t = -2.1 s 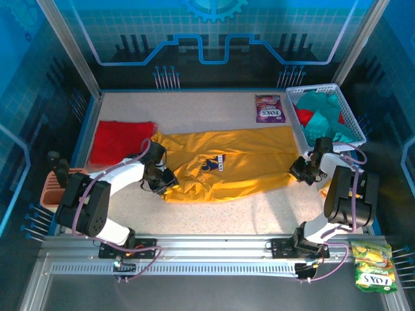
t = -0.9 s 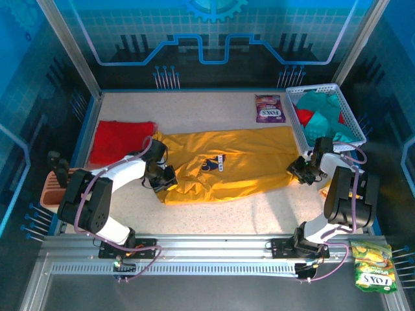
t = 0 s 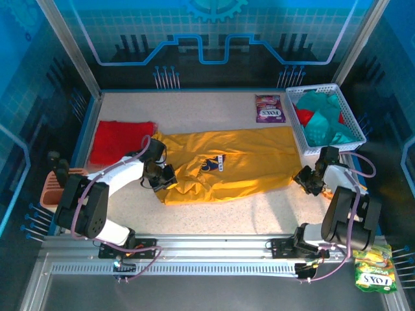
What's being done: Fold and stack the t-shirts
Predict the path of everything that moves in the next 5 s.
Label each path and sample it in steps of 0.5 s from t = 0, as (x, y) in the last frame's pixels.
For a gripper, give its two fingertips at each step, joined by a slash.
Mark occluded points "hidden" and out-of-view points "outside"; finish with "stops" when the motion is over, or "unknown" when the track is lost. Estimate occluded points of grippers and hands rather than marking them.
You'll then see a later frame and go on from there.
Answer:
yellow t-shirt: (224, 165) (224, 165) (224, 165) (224, 165) (224, 164) (224, 162) (224, 160) (224, 157) stops
robot's left gripper: (175, 185)/(175, 185) (175, 184)/(175, 184) (175, 184)/(175, 183) (174, 184)/(174, 184) (167, 174)/(167, 174) (157, 171)/(158, 171) (154, 160)/(154, 160) (154, 149)/(154, 149) (154, 144)/(154, 144) (156, 141)/(156, 141) (156, 141)/(156, 140)
robot's right gripper: (296, 182)/(301, 186) (296, 182)/(300, 187) (297, 178)/(301, 182) (299, 180)/(301, 182) (300, 176)/(300, 176) (309, 174)/(309, 174) (310, 170)/(310, 170) (303, 158)/(303, 158) (303, 154)/(303, 154) (300, 152)/(300, 152) (298, 148)/(303, 153)

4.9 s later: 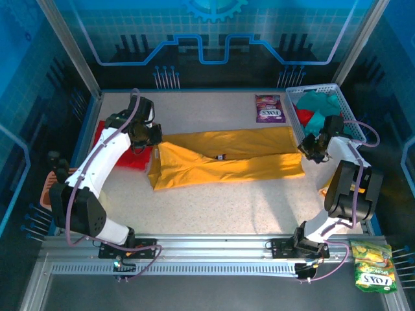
yellow t-shirt: (224, 156) (224, 156) (224, 156) (224, 156) (224, 155) (224, 155) (224, 155) (224, 156) (216, 169) (213, 172) (216, 169)
robot's left gripper: (156, 141)/(156, 140) (157, 139)/(157, 139) (160, 131)/(160, 131) (155, 131)/(164, 130) (176, 134)/(185, 133) (178, 166)/(186, 165) (179, 163)/(187, 161) (184, 148)/(191, 148) (196, 139)/(203, 139) (200, 133)/(208, 132) (167, 155)/(177, 153)
robot's right gripper: (300, 150)/(302, 152) (293, 143)/(304, 154) (290, 145)/(302, 157) (289, 146)/(301, 158) (286, 149)/(298, 161) (268, 142)/(281, 149) (267, 146)/(277, 149) (256, 161)/(266, 161) (219, 198)/(230, 197) (214, 166)/(229, 164) (195, 138)/(209, 134)

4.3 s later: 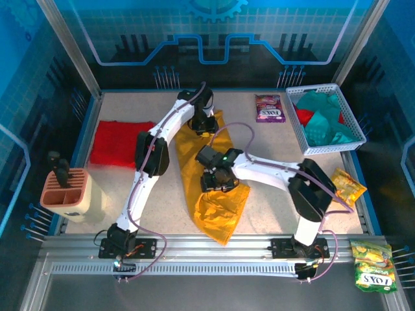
yellow t-shirt: (212, 173) (215, 170) (218, 167) (220, 165) (223, 161) (225, 157) (225, 156) (225, 156) (226, 159) (225, 164) (225, 167)
robot's left gripper: (208, 136)/(214, 135) (175, 133)/(184, 132) (159, 177)/(169, 174) (165, 187)/(175, 184) (178, 191)/(187, 188) (187, 197)/(201, 194) (185, 201)/(199, 198) (187, 203)/(199, 200) (193, 211)/(203, 209) (197, 214)/(198, 214) (198, 229)/(198, 229)
robot's right gripper: (207, 189)/(221, 187) (208, 142)/(222, 139) (193, 147)/(204, 142) (212, 131)/(223, 131) (213, 117)/(226, 120) (218, 121)/(239, 121) (246, 181)/(263, 181) (250, 200)/(263, 202) (246, 206)/(254, 207) (253, 212)/(253, 212) (260, 223)/(260, 223)

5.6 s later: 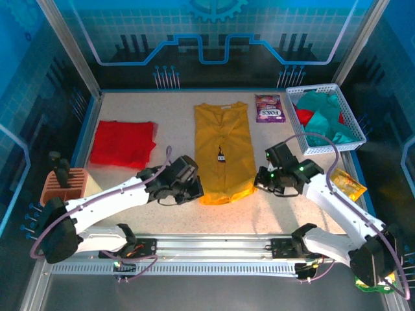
yellow t-shirt: (224, 154) (224, 149) (224, 145) stops
robot's left gripper: (201, 194)/(201, 194) (201, 163)/(202, 163) (202, 150)/(202, 150) (199, 149)/(204, 147) (192, 147)/(200, 143) (207, 175)/(215, 172) (202, 181)/(210, 178) (187, 185)/(196, 182) (189, 188)/(197, 185) (193, 186)/(200, 183) (195, 185)/(198, 184)
robot's right gripper: (257, 185)/(257, 185) (250, 154)/(250, 154) (245, 146)/(245, 146) (243, 143)/(248, 147) (241, 136)/(255, 145) (234, 163)/(246, 172) (238, 173)/(249, 180) (252, 173)/(263, 177) (249, 179)/(259, 182) (250, 179)/(258, 182) (250, 179)/(254, 181)

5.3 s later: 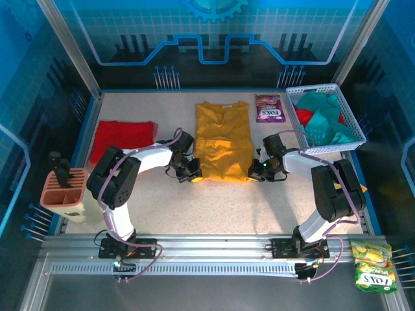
yellow t-shirt: (224, 143) (226, 151) (225, 167) (224, 169) (223, 164) (223, 162) stops
robot's left gripper: (200, 179)/(200, 179) (196, 187)/(196, 187) (198, 212)/(198, 212) (198, 196)/(198, 196) (194, 173)/(194, 173) (193, 157)/(194, 157) (195, 147)/(195, 147) (192, 147)/(192, 146) (192, 146)/(192, 146) (178, 143)/(186, 139) (208, 163)/(214, 159)
robot's right gripper: (249, 177)/(249, 177) (255, 183)/(255, 183) (263, 200)/(263, 200) (264, 182)/(264, 182) (259, 166)/(259, 166) (254, 153)/(254, 153) (251, 143)/(251, 143) (248, 142)/(248, 142) (244, 138)/(245, 139) (236, 132)/(251, 140) (231, 147)/(241, 157)

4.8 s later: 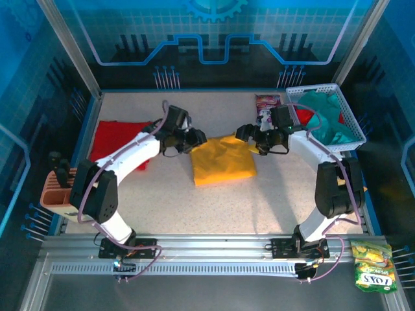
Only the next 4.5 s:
robot's left gripper: (198, 146)/(205, 142) (214, 170)/(219, 166) (205, 175)/(209, 171) (201, 148)/(206, 143) (210, 156)/(215, 151) (200, 153)/(203, 148) (179, 151)/(184, 144) (179, 151)/(194, 147) (188, 157)/(202, 154) (194, 157)/(205, 155)
robot's right gripper: (235, 138)/(248, 148) (227, 154)/(236, 164) (230, 157)/(237, 167) (229, 131)/(237, 142) (221, 130)/(227, 142) (223, 126)/(229, 139) (227, 124)/(234, 137) (235, 121)/(247, 132) (242, 143)/(254, 155) (246, 144)/(257, 156)

